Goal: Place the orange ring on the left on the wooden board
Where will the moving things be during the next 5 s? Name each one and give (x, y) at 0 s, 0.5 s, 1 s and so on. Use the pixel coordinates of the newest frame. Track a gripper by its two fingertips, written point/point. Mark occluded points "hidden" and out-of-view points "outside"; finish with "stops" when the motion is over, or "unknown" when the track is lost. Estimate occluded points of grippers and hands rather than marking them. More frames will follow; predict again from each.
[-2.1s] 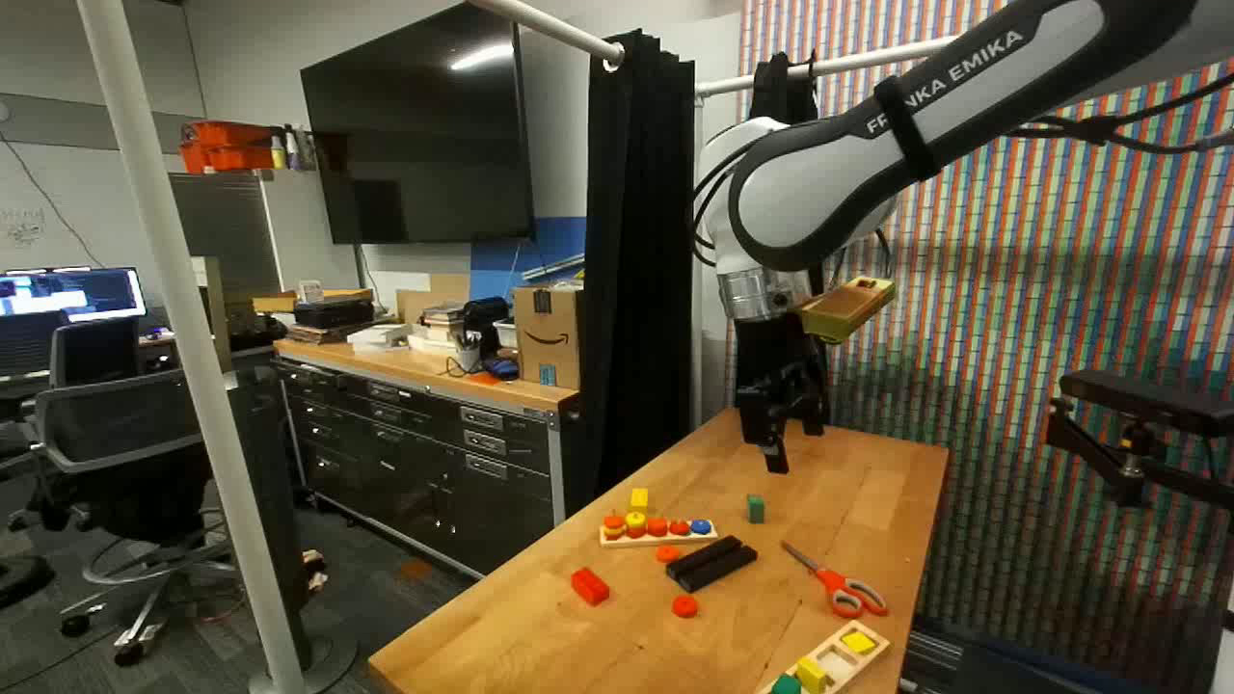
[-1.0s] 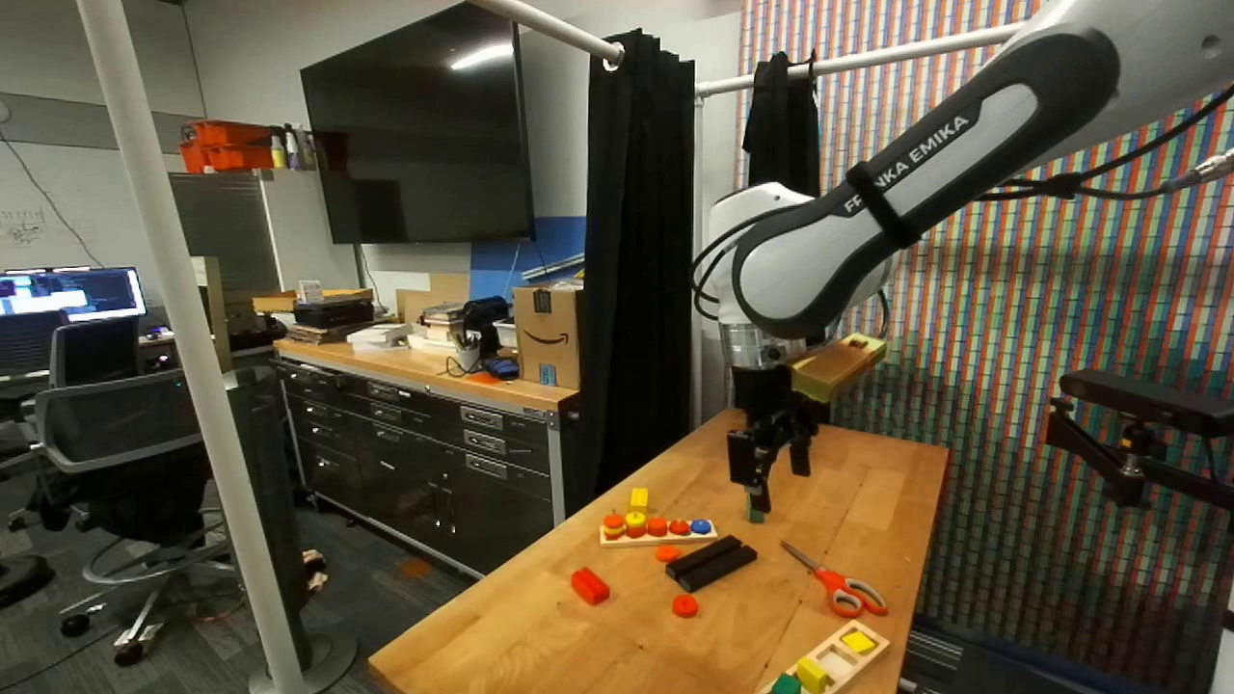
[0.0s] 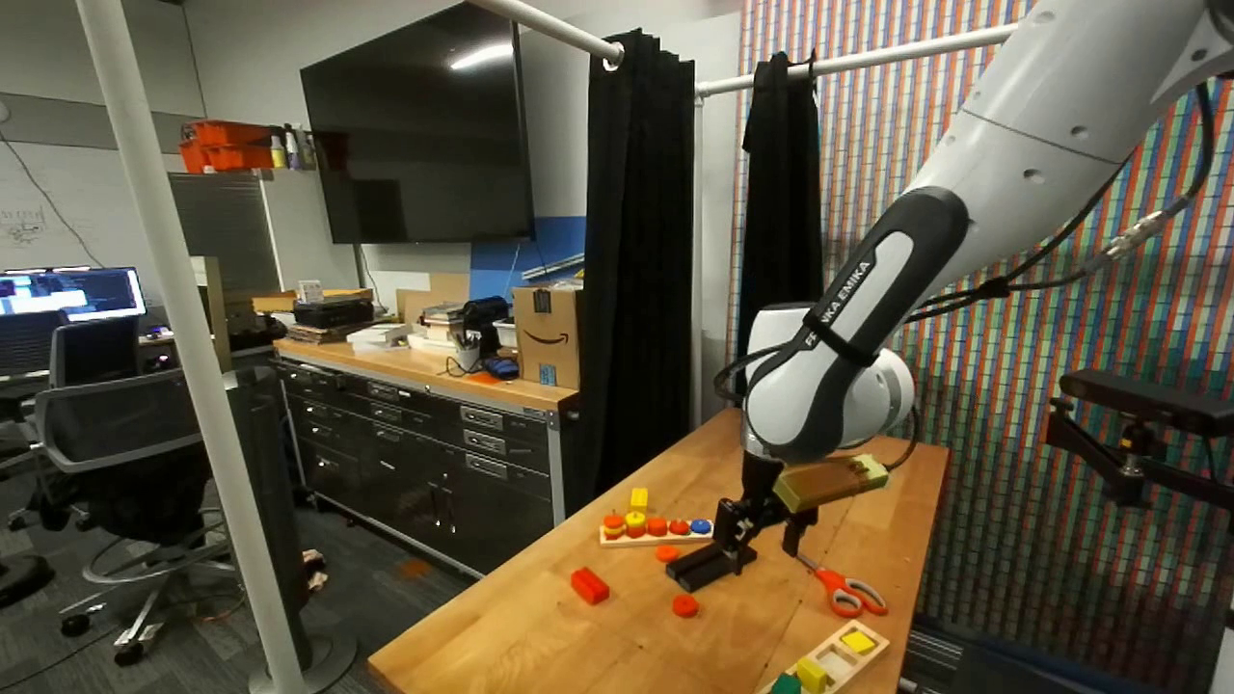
orange ring: (684, 605) (684, 605) (684, 605) (684, 605) (684, 605) (684, 605) (686, 604) (688, 603) (684, 598) (657, 540) (656, 512)
gripper: (787, 551)/(737, 569) (768, 574)/(717, 588) (740, 577)/(691, 591) (727, 581)/(678, 595) (718, 585)/(670, 599) (718, 593)/(670, 608) (714, 596)/(667, 611) (698, 599)/(674, 606) (692, 590)/(671, 597) (666, 535)/(646, 544) (650, 491)/(631, 498)

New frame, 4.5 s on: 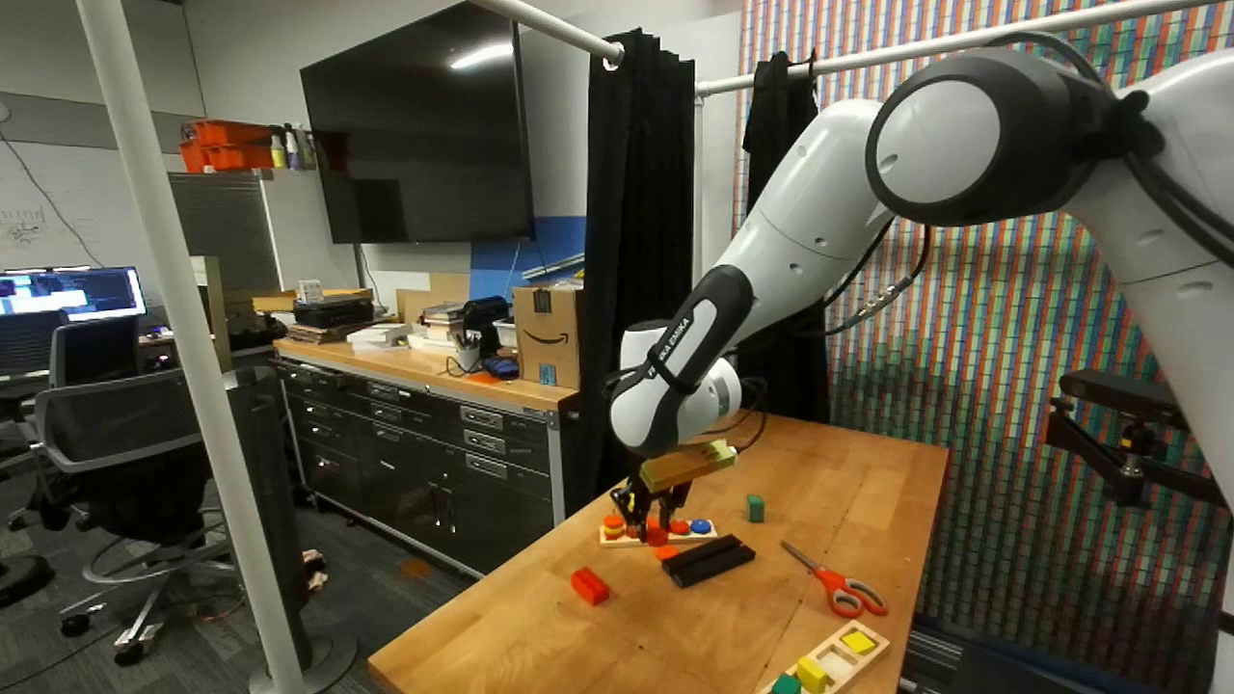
orange ring: (656, 536) (657, 510) (659, 489) (671, 496) (683, 503) (684, 508) stops
gripper: (664, 531)/(644, 540) (651, 489)/(632, 496) (668, 481)/(650, 488) (684, 487)/(666, 493) (692, 497)/(675, 504) (693, 507)/(675, 513) stops

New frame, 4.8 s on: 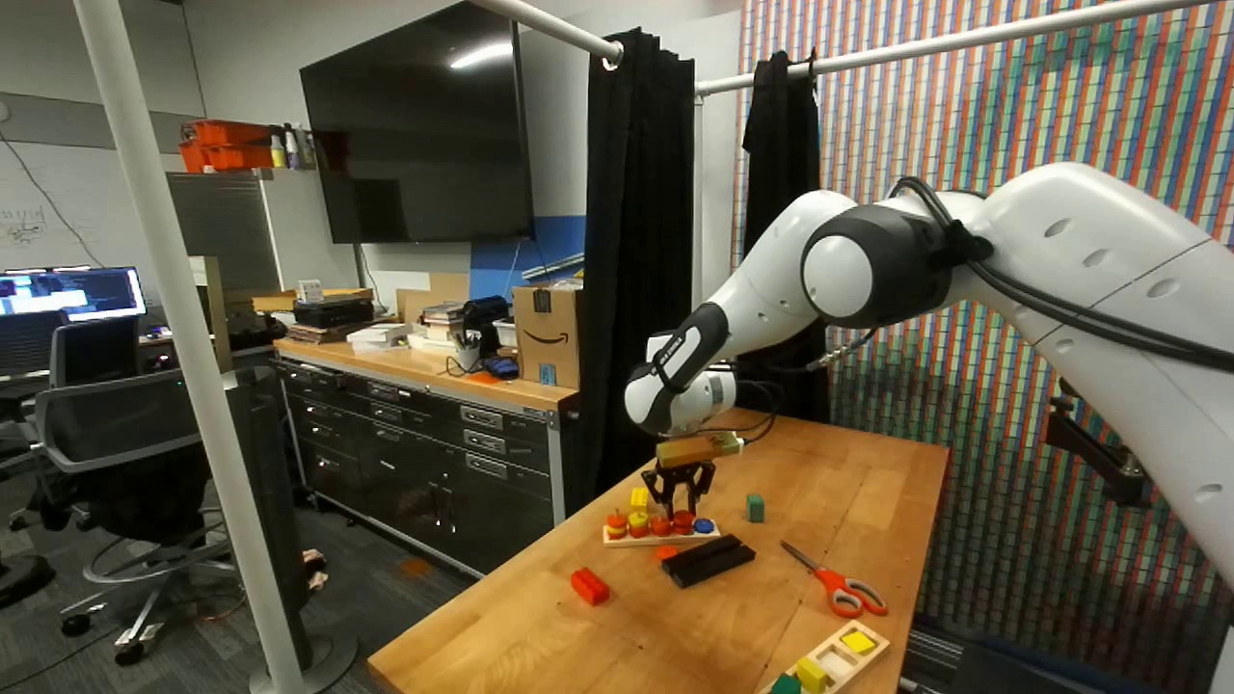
gripper: (692, 513)/(673, 518) (694, 513)/(676, 517) (694, 512)/(675, 516) (693, 511)/(675, 515) (707, 516)/(673, 523) (699, 502)/(657, 512) (657, 443)/(614, 457) (658, 414)/(612, 435) (720, 389)/(677, 414) (790, 374)/(763, 396) (794, 360)/(779, 376)

